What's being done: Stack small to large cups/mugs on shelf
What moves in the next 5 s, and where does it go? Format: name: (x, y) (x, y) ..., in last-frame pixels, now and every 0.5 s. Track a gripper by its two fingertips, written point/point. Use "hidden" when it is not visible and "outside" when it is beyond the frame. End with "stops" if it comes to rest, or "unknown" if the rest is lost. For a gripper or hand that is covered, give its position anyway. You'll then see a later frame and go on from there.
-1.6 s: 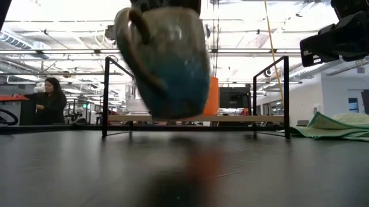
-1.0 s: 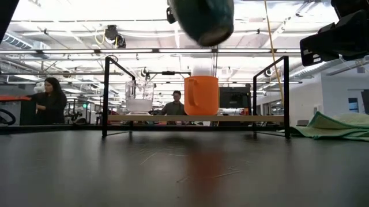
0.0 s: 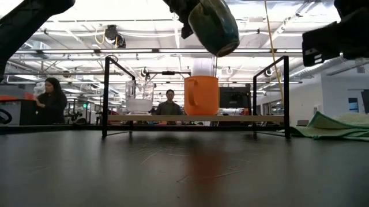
blue-green glazed ceramic mug: (214, 26) (210, 47) (207, 68) (206, 88) (206, 96) (207, 96) (210, 96) (213, 97) stops
left gripper: (209, 17)/(202, 24) (206, 35)/(201, 41) (204, 53)/(200, 59) (200, 74)/(196, 78) (198, 81)/(194, 86) (198, 80)/(193, 84) (200, 77)/(191, 80) (202, 73)/(188, 76) outside outside outside
right gripper: (303, 35)/(304, 66) (302, 32)/(303, 63) (301, 29)/(303, 60) (300, 28)/(303, 59) (300, 26)/(303, 58) stops

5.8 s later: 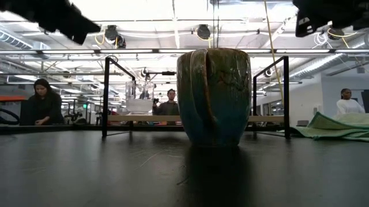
blue-green glazed ceramic mug: (214, 97) (214, 97) (214, 97) (214, 97) (215, 97) (216, 97) (219, 94) (229, 81) (240, 67) (246, 64) (246, 76)
left gripper: (100, 29)/(81, 44) (95, 44)/(76, 58) (90, 60)/(70, 72) (86, 72)/(66, 83) (84, 73)/(65, 83) (83, 74)/(65, 84) (82, 76)/(65, 85) stops
right gripper: (293, 2)/(297, 36) (267, 20)/(269, 35) (241, 37)/(242, 34) (220, 53)/(220, 37) (220, 62)/(221, 53) (220, 71)/(221, 69) (222, 76)/(224, 80) (231, 67)/(233, 71) (241, 57)/(241, 62) (246, 57)/(247, 61) (245, 69)/(246, 73)

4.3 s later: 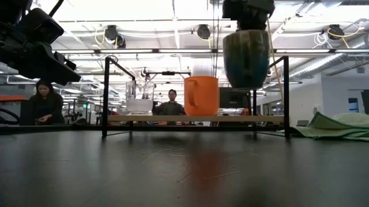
blue-green glazed ceramic mug: (246, 59) (246, 72) (246, 80) (244, 84) (242, 87) (240, 89) (238, 91) (236, 92) stops
left gripper: (81, 78)/(65, 85) (81, 78)/(65, 85) (82, 78)/(66, 85) (83, 78)/(67, 85) (83, 78)/(67, 85) (83, 78)/(68, 85) (84, 78)/(68, 85) (83, 80)/(69, 85) (83, 82)/(70, 85) (84, 78)/(69, 82) (85, 65)/(67, 73)
right gripper: (246, 52)/(247, 56) (246, 64)/(246, 68) (244, 72)/(245, 76) (242, 76)/(243, 80) (240, 78)/(241, 82) (238, 81)/(239, 84) (238, 82)/(239, 85) (234, 81)/(236, 84) (226, 74)/(230, 75) (226, 46)/(242, 44) (249, 22)/(270, 27)

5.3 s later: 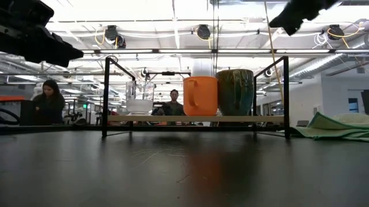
left gripper: (84, 54)/(66, 67) (80, 57)/(62, 69) (77, 58)/(59, 71) (77, 55)/(59, 69) (79, 51)/(61, 65) (83, 55)/(62, 68) (87, 58)/(63, 70) stops
right gripper: (269, 25)/(290, 36) (277, 35)/(295, 54) (284, 42)/(297, 68) (286, 43)/(296, 73) (284, 44)/(294, 72) (279, 48)/(293, 73) (275, 52)/(293, 74) stops

